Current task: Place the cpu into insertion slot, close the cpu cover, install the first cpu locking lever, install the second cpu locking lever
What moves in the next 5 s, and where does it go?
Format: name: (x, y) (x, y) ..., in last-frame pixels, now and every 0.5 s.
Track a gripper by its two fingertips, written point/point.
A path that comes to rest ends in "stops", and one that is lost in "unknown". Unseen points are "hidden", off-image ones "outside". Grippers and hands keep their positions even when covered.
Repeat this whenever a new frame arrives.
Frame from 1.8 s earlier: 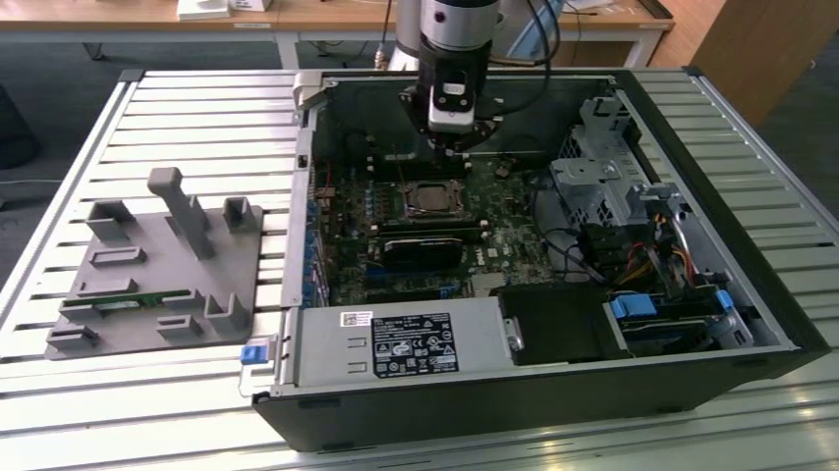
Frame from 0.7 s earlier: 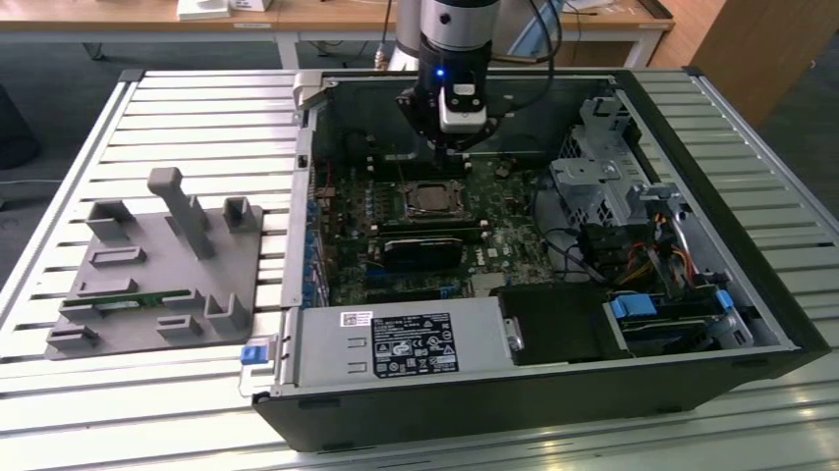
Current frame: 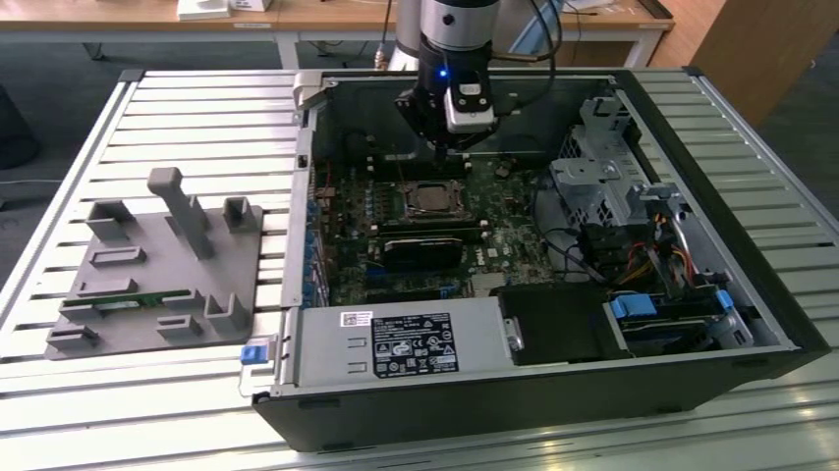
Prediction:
gripper: (440, 173)/(440, 173) (440, 173)/(440, 173) (440, 173)/(440, 173) (440, 173)/(439, 173) (440, 173)/(439, 173) (440, 173)/(439, 173) (439, 173)/(439, 173) (437, 173)/(437, 173) (424, 174)/(424, 174) (415, 174)/(415, 174) (409, 175)/(409, 175)

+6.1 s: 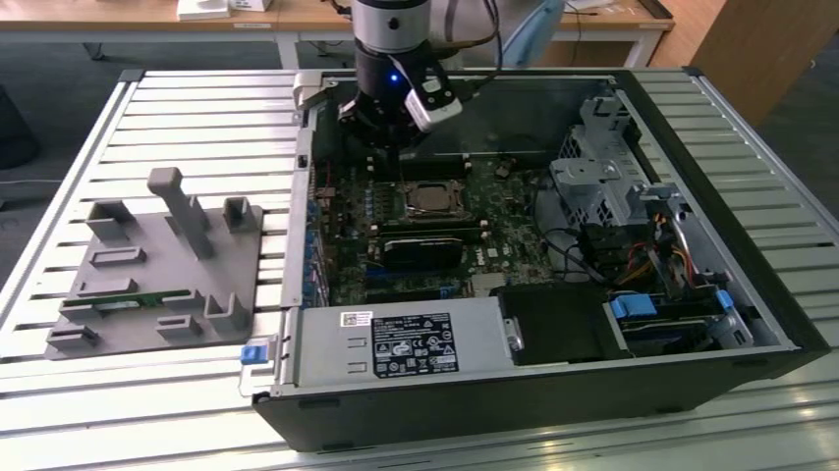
metal cpu locking lever: (399, 165) (399, 165) (399, 165) (399, 165) (400, 164) (401, 164) (402, 164) (410, 166) (417, 168) stops
gripper: (392, 176)/(392, 176) (387, 176)/(387, 176) (386, 174)/(386, 174) (386, 169)/(385, 169) (386, 168)/(385, 168) (390, 167)/(389, 167) (396, 164)/(396, 165) (408, 164)/(408, 164) stops

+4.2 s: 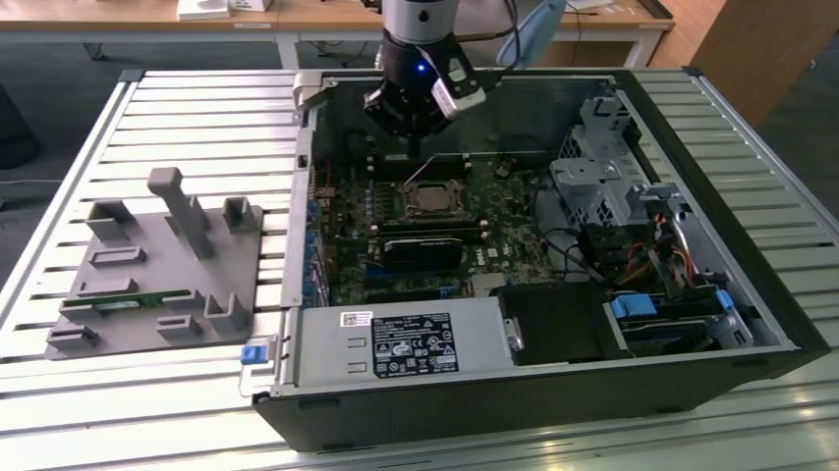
gripper: (412, 163)/(412, 163) (413, 163)/(412, 163) (416, 165)/(416, 165) (422, 167)/(421, 167) (424, 170)/(424, 170) (428, 172)/(427, 172) (432, 172)/(431, 173) stops

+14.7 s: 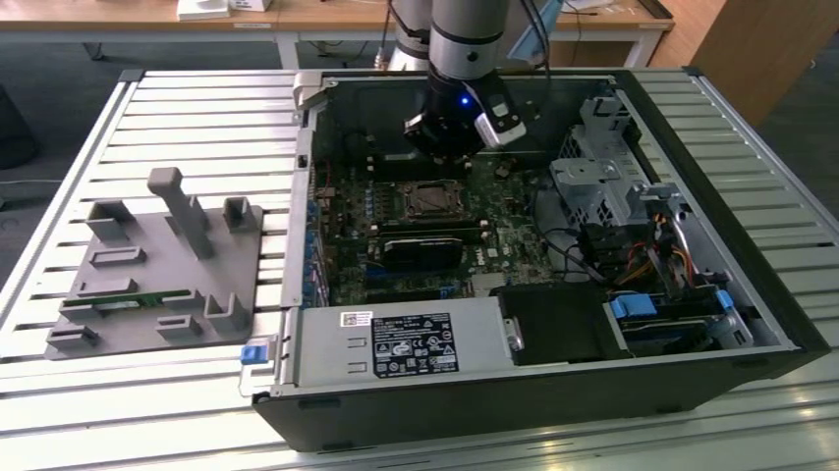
gripper: (445, 181)/(444, 181) (445, 175)/(445, 175) (445, 172)/(444, 172) (445, 171)/(444, 171) (446, 177)/(446, 177) (448, 186)/(447, 186) (449, 193)/(449, 193) (451, 198)/(450, 198) (451, 202)/(451, 202) stops

